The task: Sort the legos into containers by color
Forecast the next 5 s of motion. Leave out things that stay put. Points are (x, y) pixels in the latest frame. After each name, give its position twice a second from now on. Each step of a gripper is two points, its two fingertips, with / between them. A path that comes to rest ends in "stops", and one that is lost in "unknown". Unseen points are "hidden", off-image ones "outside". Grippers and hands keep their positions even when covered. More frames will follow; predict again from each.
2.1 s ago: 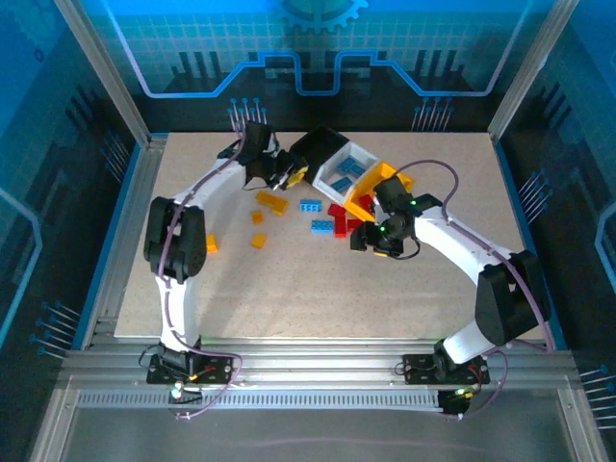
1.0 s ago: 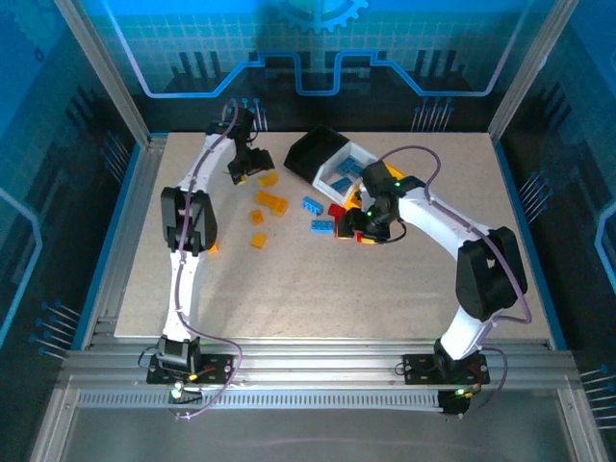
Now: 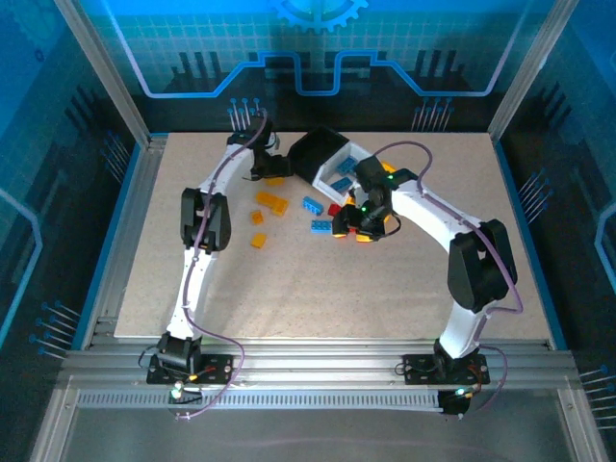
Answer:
black bin: (317, 155) (316, 155) (316, 155) (316, 155) (316, 155) (316, 155) (316, 155) (314, 156) (294, 184) (282, 195) (283, 183)
white bin: (346, 172) (346, 172) (346, 172) (346, 172) (346, 172) (346, 172) (346, 172) (345, 173) (331, 193) (323, 201) (323, 190)
yellow bin: (377, 194) (377, 194) (377, 194) (377, 194) (377, 194) (377, 194) (377, 194) (377, 195) (371, 206) (366, 207) (365, 196)
yellow lego brick: (273, 179) (272, 184) (270, 190) (281, 172) (291, 155) (318, 147) (324, 151) (324, 151) (296, 184) (278, 199) (279, 188)
yellow lego brick: (266, 199) (265, 201) (264, 203) (264, 203) (264, 203) (264, 203) (264, 203) (264, 203) (260, 204) (256, 204) (253, 202)
yellow lego brick: (279, 206) (279, 206) (279, 206) (279, 206) (279, 206) (279, 206) (279, 206) (279, 206) (276, 249) (274, 279) (274, 282)
blue lego brick: (312, 205) (312, 205) (312, 205) (312, 205) (312, 205) (312, 205) (312, 205) (312, 205) (301, 226) (295, 241) (295, 241)
blue lego brick: (322, 226) (322, 226) (322, 226) (322, 226) (322, 226) (322, 226) (322, 226) (322, 226) (319, 240) (317, 249) (317, 249)
red lego brick: (337, 211) (337, 211) (337, 211) (337, 211) (337, 211) (337, 211) (337, 211) (337, 211) (328, 227) (322, 239) (322, 239)
red lego brick: (340, 227) (340, 227) (340, 227) (340, 227) (340, 227) (340, 227) (340, 227) (340, 227) (339, 243) (339, 254) (339, 254)
red lego brick: (355, 225) (355, 225) (355, 225) (355, 225) (355, 225) (355, 225) (355, 225) (355, 225) (355, 236) (354, 243) (354, 243)
small red lego brick: (363, 235) (363, 235) (363, 235) (363, 235) (363, 235) (363, 235) (363, 235) (363, 235) (364, 246) (365, 254) (365, 254)
robot's left gripper: (267, 176)/(287, 174) (269, 180)/(283, 180) (267, 187)/(281, 186) (269, 190)/(276, 189) (290, 149)/(295, 146) (308, 152)/(318, 140) (299, 158)/(310, 145) (264, 183)/(279, 170) (245, 193)/(261, 180) (245, 197)/(261, 185) (243, 201)/(260, 188)
robot's right gripper: (337, 235)/(356, 239) (335, 236)/(355, 239) (332, 235)/(352, 238) (334, 241)/(354, 245) (358, 224)/(377, 230) (370, 216)/(389, 224) (388, 191)/(405, 203) (388, 199)/(400, 205) (389, 208)/(392, 209) (380, 201)/(384, 202) (382, 189)/(399, 192)

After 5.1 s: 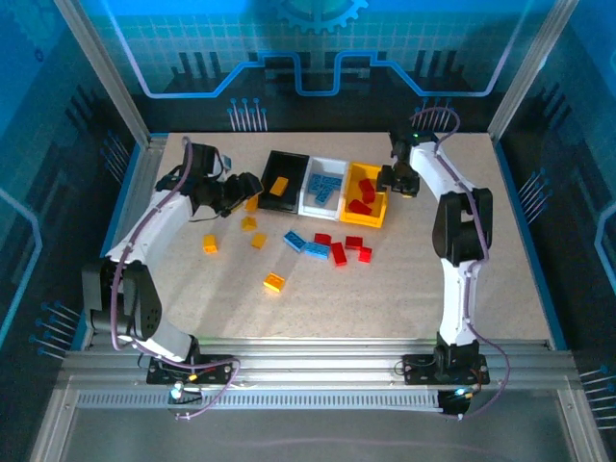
yellow lego brick: (274, 282) (274, 282) (274, 282) (274, 282) (274, 282) (274, 282) (274, 282) (274, 282) (274, 283) (273, 274) (271, 252)
small red lego brick: (365, 254) (365, 254) (365, 254) (366, 245) (366, 226) (366, 218) (366, 211) hidden hidden hidden hidden
robot's left gripper: (243, 203)/(260, 190) (240, 229)/(262, 214) (233, 238)/(258, 220) (232, 239)/(257, 221) (234, 238)/(258, 220) (243, 261)/(273, 250) (247, 270)/(278, 263) (261, 272)/(289, 279) (267, 278)/(290, 286) (269, 280)/(288, 287) (267, 278)/(283, 283)
robot's right gripper: (382, 192)/(401, 195) (361, 249)/(383, 248) (358, 255)/(377, 255) (362, 254)/(372, 253) (357, 201)/(367, 202) (360, 191)/(369, 193) (356, 196)/(375, 198) (359, 231)/(380, 234) (347, 252)/(369, 252) (339, 253)/(359, 251) (332, 257)/(351, 253)

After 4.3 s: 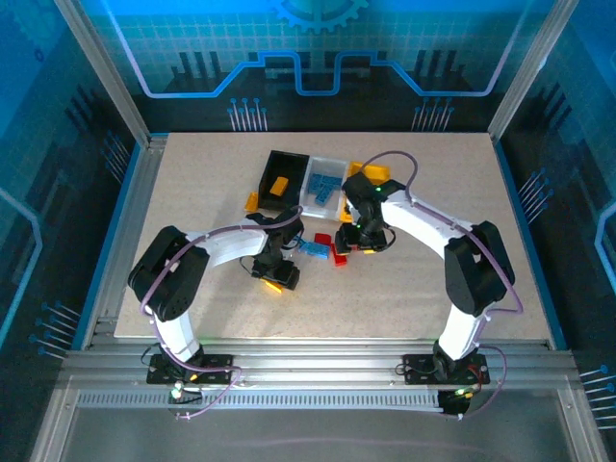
yellow lego brick: (274, 283) (272, 261) (270, 238) (272, 212) (288, 180) (295, 186) stops
red lego brick: (339, 254) (342, 257) (346, 260) (349, 263) (351, 258) (356, 228) (362, 198) (363, 194) hidden (363, 194) hidden
robot's left gripper: (269, 280)/(288, 287) (270, 281)/(286, 286) (258, 261)/(275, 262) (265, 208)/(281, 203) (275, 176)/(294, 168) (267, 183)/(293, 170) (240, 236)/(270, 223) (223, 259)/(256, 247) (217, 262)/(249, 245) (201, 247)/(231, 234) (197, 243)/(225, 236)
robot's right gripper: (343, 252)/(364, 252) (332, 256)/(352, 252) (335, 259)/(350, 255) (347, 269)/(357, 266) (348, 265)/(357, 264) (351, 230)/(360, 231) (353, 188)/(361, 190) (349, 185)/(365, 189) (344, 217)/(364, 220) (311, 257)/(332, 256) (326, 259)/(346, 257)

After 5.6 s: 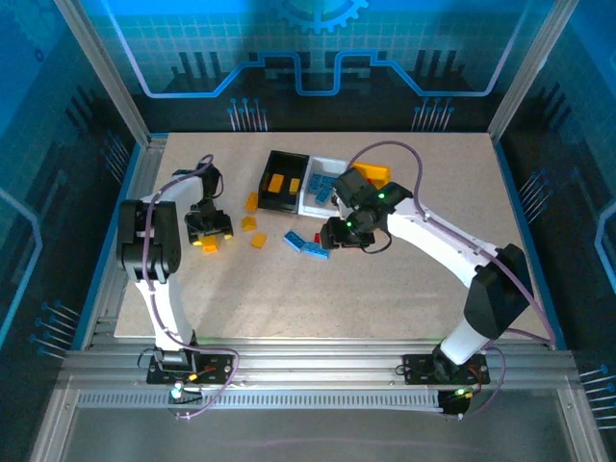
small yellow lego brick: (210, 244) (214, 243) (249, 196) (273, 170) (278, 174) (283, 178) (286, 180) stops
red lego brick: (354, 240) (354, 240) hidden hidden hidden hidden (354, 240) (355, 240) (354, 223) (358, 209) (364, 195)
robot's left gripper: (202, 242)/(224, 238) (208, 240)/(219, 238) (227, 208)/(236, 202) (274, 168)/(282, 162) (276, 166)/(286, 157) (269, 185)/(284, 174) (241, 214)/(261, 198) (239, 216)/(262, 199) (239, 221)/(265, 202) (238, 228)/(265, 210) (229, 228)/(259, 214)
robot's right gripper: (327, 245)/(344, 244) (328, 245)/(345, 245) (350, 245)/(367, 246) (357, 250)/(374, 251) (362, 254)/(382, 256) (346, 241)/(371, 242) (342, 236)/(367, 236) (347, 237)/(364, 237) (348, 225)/(363, 226) (357, 168)/(371, 171) (356, 184)/(374, 189)

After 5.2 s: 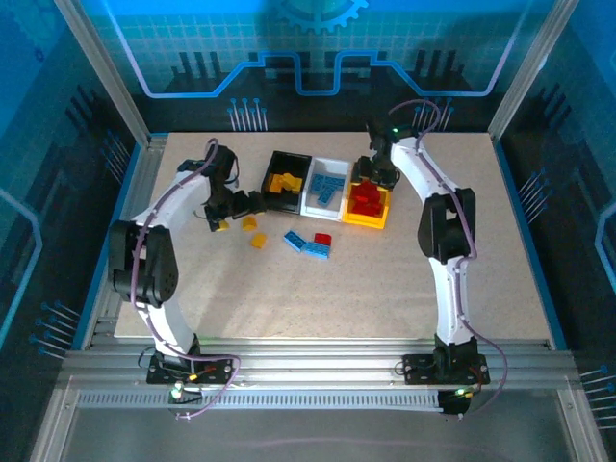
small yellow lego brick: (248, 223) (248, 223) (248, 223) (250, 208) (252, 193) (255, 182) (265, 188) (274, 195) (280, 198) stops
red lego brick: (322, 239) (322, 239) (322, 239) (322, 239) (322, 239) (322, 239) (322, 239) (322, 239) (322, 239) (322, 239) (332, 227)
robot's left gripper: (229, 226)/(259, 214) (231, 232)/(256, 224) (236, 228)/(258, 222) (239, 226)/(253, 222) (238, 223)/(252, 218) (251, 175)/(264, 167) (268, 177)/(284, 166) (256, 193)/(276, 183) (233, 235)/(258, 226) (229, 232)/(255, 222) (226, 232)/(252, 221)
robot's right gripper: (357, 183)/(377, 188) (353, 196)/(375, 201) (352, 211)/(375, 216) (350, 214)/(373, 218) (348, 214)/(371, 218) (354, 226)/(377, 230) (360, 231)/(383, 236) (331, 240)/(354, 240) (311, 235)/(336, 236) (312, 235)/(334, 238) (317, 237)/(334, 240)

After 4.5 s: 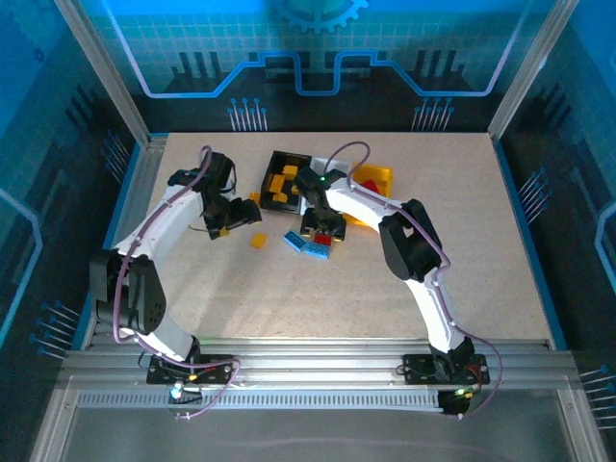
red lego brick: (322, 239) (332, 227) (341, 216) (350, 205) (365, 186) stops
robot's left gripper: (229, 232)/(255, 222) (226, 232)/(252, 221) (229, 230)/(254, 219) (243, 237)/(269, 227) (244, 253)/(274, 242) (242, 254)/(273, 243) (244, 249)/(275, 238) (248, 235)/(273, 233) (244, 236)/(267, 235) (246, 243)/(266, 243) (248, 243)/(259, 243)
robot's right gripper: (312, 235)/(334, 238) (317, 237)/(334, 240) (321, 237)/(334, 238) (344, 199)/(357, 202) (370, 172)/(382, 175) (362, 171)/(379, 176) (365, 186)/(387, 193) (346, 223)/(367, 227) stops

